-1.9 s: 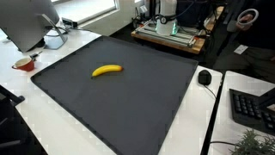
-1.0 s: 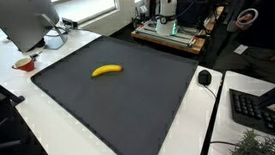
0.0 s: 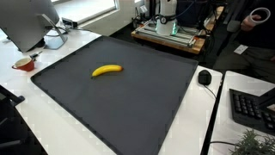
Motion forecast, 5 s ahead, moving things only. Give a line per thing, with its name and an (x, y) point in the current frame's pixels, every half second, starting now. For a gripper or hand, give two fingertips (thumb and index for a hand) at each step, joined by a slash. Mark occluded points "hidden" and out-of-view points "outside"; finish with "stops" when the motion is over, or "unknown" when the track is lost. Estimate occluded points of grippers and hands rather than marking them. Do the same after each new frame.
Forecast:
operator's hand: (260, 17)/(255, 27) (270, 29)/(267, 37) (273, 38)/(273, 47) (273, 48)/(273, 57) (270, 49)/(269, 57) (265, 49)/(264, 58) (260, 51)/(258, 59) (251, 44)/(249, 53) (270, 36)/(271, 45) (262, 39)/(263, 49) (261, 41)/(263, 50)
gripper: (151, 4)/(167, 2) (146, 3)/(163, 7) (145, 8)/(161, 14) (145, 15)/(158, 21) (146, 28)/(157, 31) (146, 29)/(156, 31) (139, 42)/(147, 41) (133, 58)/(139, 51) (132, 62)/(138, 53) (127, 65)/(134, 57) (121, 68)/(127, 59)

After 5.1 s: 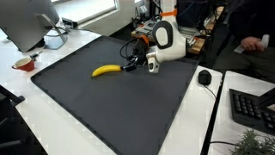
operator's hand: (261, 41)/(263, 50) (264, 42)/(264, 52) (262, 47)/(260, 57) (262, 47)/(261, 57) (261, 47)/(259, 58) (262, 46)/(261, 56) (264, 44)/(263, 55) (263, 44)/(262, 55) (257, 45)/(257, 56) (254, 45)/(254, 56) (256, 44)/(255, 55)
gripper: (121, 68)/(126, 60) (120, 68)/(125, 59) (119, 70)/(123, 61) (118, 71)/(123, 63) (118, 70)/(120, 66) (117, 70)/(119, 66) (116, 67)/(118, 64) (117, 67)/(119, 64) (118, 72)/(123, 65) (115, 72)/(121, 64) (115, 71)/(118, 67)

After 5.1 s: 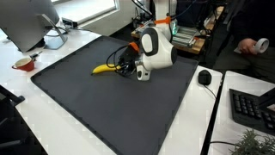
operator's hand: (257, 43)/(256, 54) (257, 42)/(256, 53) (257, 40)/(256, 51) (259, 39)/(257, 50) (259, 38)/(258, 49) (259, 39)/(257, 50) (259, 40)/(257, 50) (259, 41)/(257, 51) (259, 41)/(257, 52) (260, 42)/(258, 53) (262, 40)/(261, 51)

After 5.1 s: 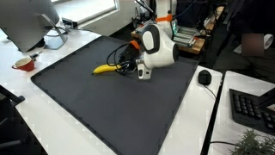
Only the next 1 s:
gripper: (116, 71)/(119, 67) (123, 71)/(129, 63) (141, 61)/(146, 56)

